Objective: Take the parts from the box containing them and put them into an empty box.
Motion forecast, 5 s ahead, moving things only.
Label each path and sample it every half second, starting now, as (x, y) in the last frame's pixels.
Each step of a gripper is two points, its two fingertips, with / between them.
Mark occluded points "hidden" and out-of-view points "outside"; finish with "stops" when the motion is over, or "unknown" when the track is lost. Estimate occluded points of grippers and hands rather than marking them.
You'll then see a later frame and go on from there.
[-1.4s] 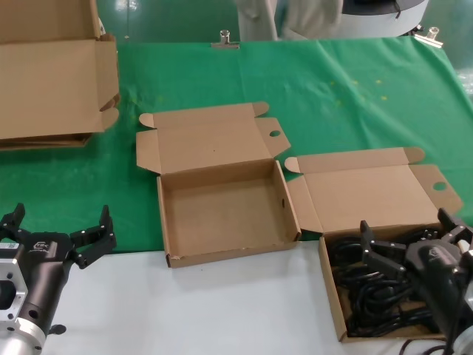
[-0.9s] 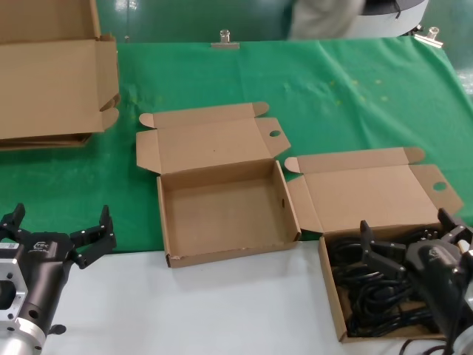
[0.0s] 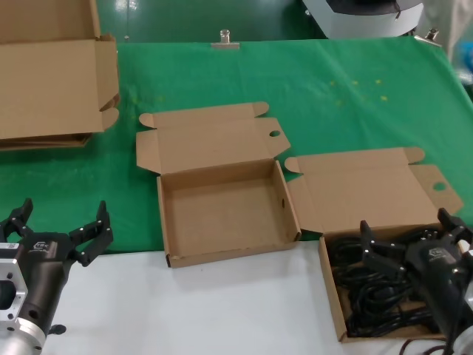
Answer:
robot's left gripper: (41, 216)/(110, 218) (52, 212)/(102, 214) (68, 209)/(88, 210) (74, 209)/(84, 209) stops
robot's right gripper: (369, 222)/(444, 210) (367, 220)/(444, 205) (363, 233)/(434, 194) (369, 248)/(416, 177) (396, 316)/(402, 229) (440, 314)/(420, 231) (443, 314)/(416, 238) (436, 306)/(411, 233) (427, 293)/(407, 234) (420, 287)/(406, 248) (413, 280)/(408, 263)

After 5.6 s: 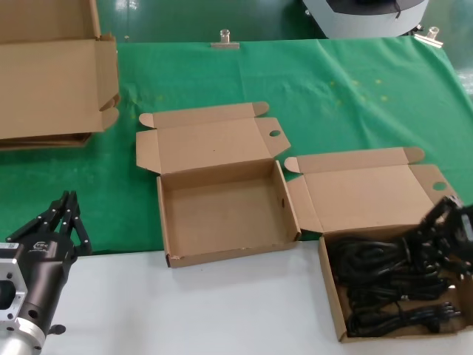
bundled black power cable: (391, 255) (330, 223) (258, 205) (224, 208) (226, 210) stops
robot's right gripper: (406, 251)/(402, 239) (341, 224)/(340, 212) (271, 206)/(270, 194) (234, 209)/(234, 198) (236, 209)/(235, 199) (240, 208)/(238, 192) (249, 195)/(248, 159) (284, 178)/(295, 119) (330, 192)/(367, 122) (355, 226)/(400, 158) (346, 229)/(394, 162)

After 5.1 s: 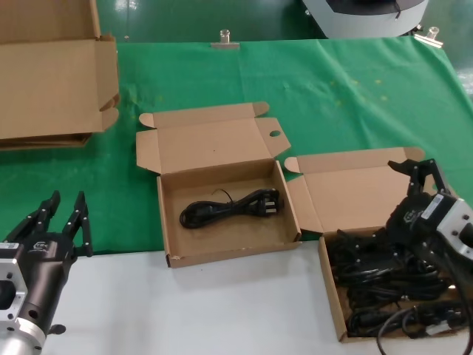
robot's left gripper: (71, 209)/(86, 209) (59, 210)/(97, 212) (45, 214)/(107, 217) (36, 217)/(113, 220) stops
robot's right gripper: (342, 228)/(392, 161) (328, 218)/(387, 159) (329, 208)/(396, 160) (342, 204)/(416, 172) (364, 213)/(439, 197) (371, 219)/(447, 209) stops

